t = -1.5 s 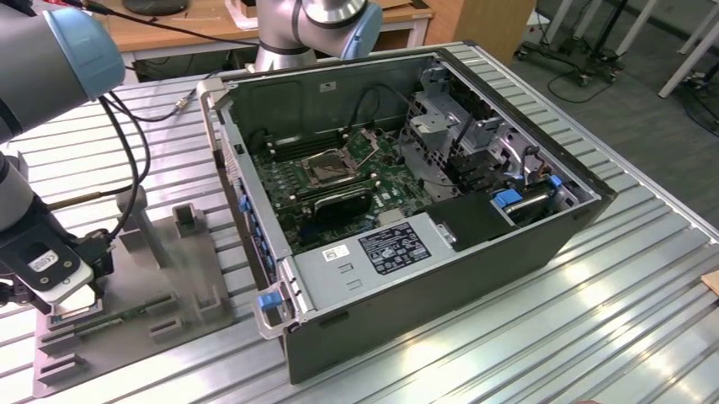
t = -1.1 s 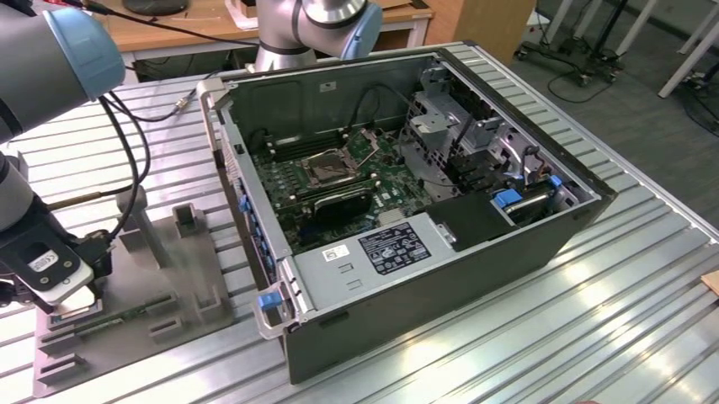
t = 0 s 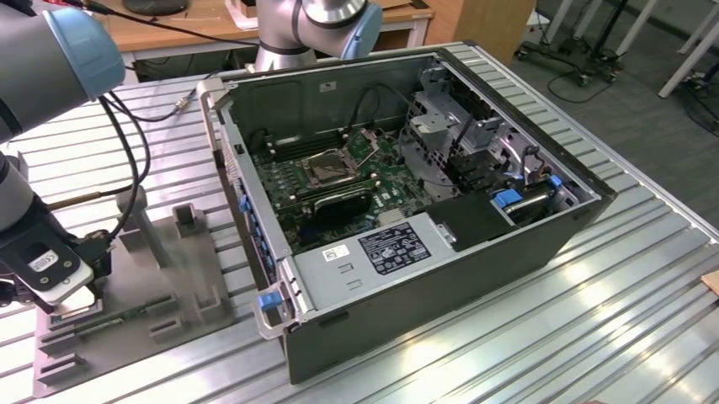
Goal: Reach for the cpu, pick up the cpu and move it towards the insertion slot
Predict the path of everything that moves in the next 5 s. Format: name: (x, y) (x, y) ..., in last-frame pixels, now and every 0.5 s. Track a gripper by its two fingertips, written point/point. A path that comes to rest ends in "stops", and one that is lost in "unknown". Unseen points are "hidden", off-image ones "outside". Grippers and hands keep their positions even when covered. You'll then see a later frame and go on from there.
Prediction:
square silver CPU: (74, 304) (72, 301) (67, 296) (62, 291) (56, 286) (51, 281) (47, 277) (44, 274) (41, 272) (38, 270) (35, 268)
black two-finger gripper: (53, 313)/(98, 297) (50, 311)/(95, 294) (46, 306)/(91, 290) (40, 301)/(87, 285) (35, 296)/(82, 279) (29, 292)/(78, 274) (25, 288)/(75, 271) (21, 285)/(72, 269) (18, 283)/(69, 267) (15, 281)/(67, 265) (12, 279)/(64, 263)

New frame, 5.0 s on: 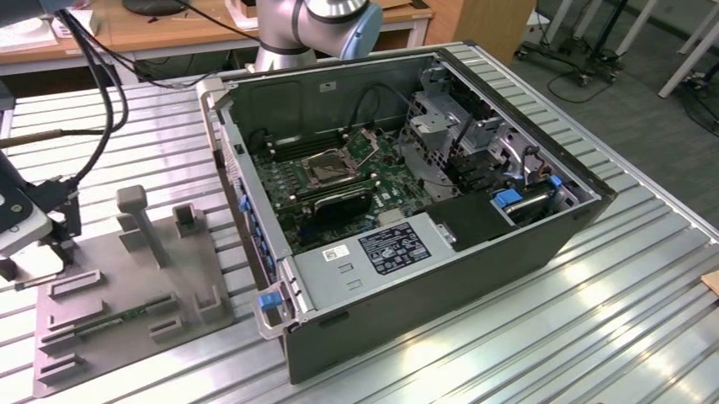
square silver CPU: (35, 268) (29, 264) (25, 261) (22, 259) (22, 258) (18, 255) (14, 250) (10, 246) (6, 241) (3, 237) (2, 234)
black two-finger gripper: (12, 279)/(64, 263) (7, 275)/(59, 259) (3, 272)/(56, 256) (0, 270)/(54, 253) (0, 270)/(53, 253) (0, 266)/(50, 250) (0, 262)/(46, 246) (0, 257)/(42, 242) (0, 252)/(38, 238) (0, 249)/(34, 234) (0, 245)/(32, 231)

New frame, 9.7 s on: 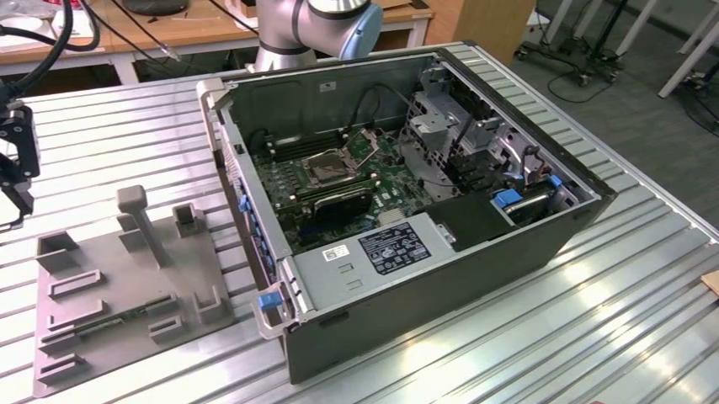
square silver CPU: (0, 222) (5, 220) (10, 217) (15, 215) (21, 213) (27, 211) (34, 210) (41, 209) (47, 207) (49, 207) (52, 206)
black two-finger gripper: (0, 233)/(21, 219) (0, 232)/(29, 217) (0, 230)/(38, 215) (0, 228)/(46, 213) (2, 226)/(53, 211) (9, 224)/(60, 210) (15, 223)/(67, 208) (21, 221)/(73, 207) (26, 220)/(79, 205) (29, 219)/(82, 204) (32, 218)/(85, 204)

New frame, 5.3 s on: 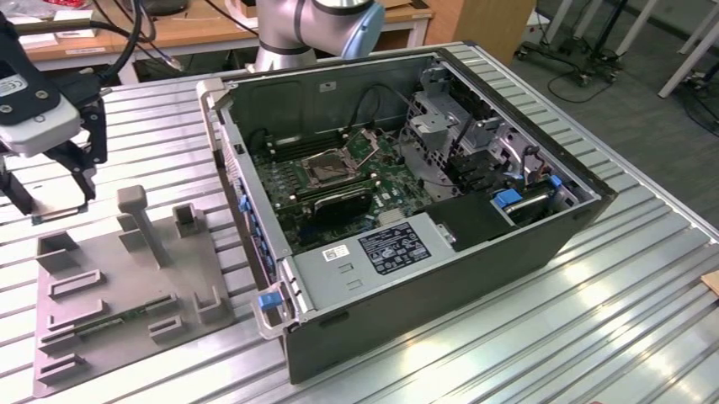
square silver CPU: (54, 205) (63, 202) (73, 200) (83, 198) (92, 196) (101, 193) (105, 192) (109, 191) (112, 190) (117, 189) (124, 187)
black two-finger gripper: (34, 218)/(86, 203) (44, 215)/(95, 201) (55, 213)/(105, 198) (64, 210)/(113, 196) (73, 208)/(121, 194) (82, 206)/(129, 192) (87, 205)/(133, 191) (91, 204)/(136, 191) (94, 203)/(140, 190) (100, 201)/(144, 189) (107, 199)/(150, 188)

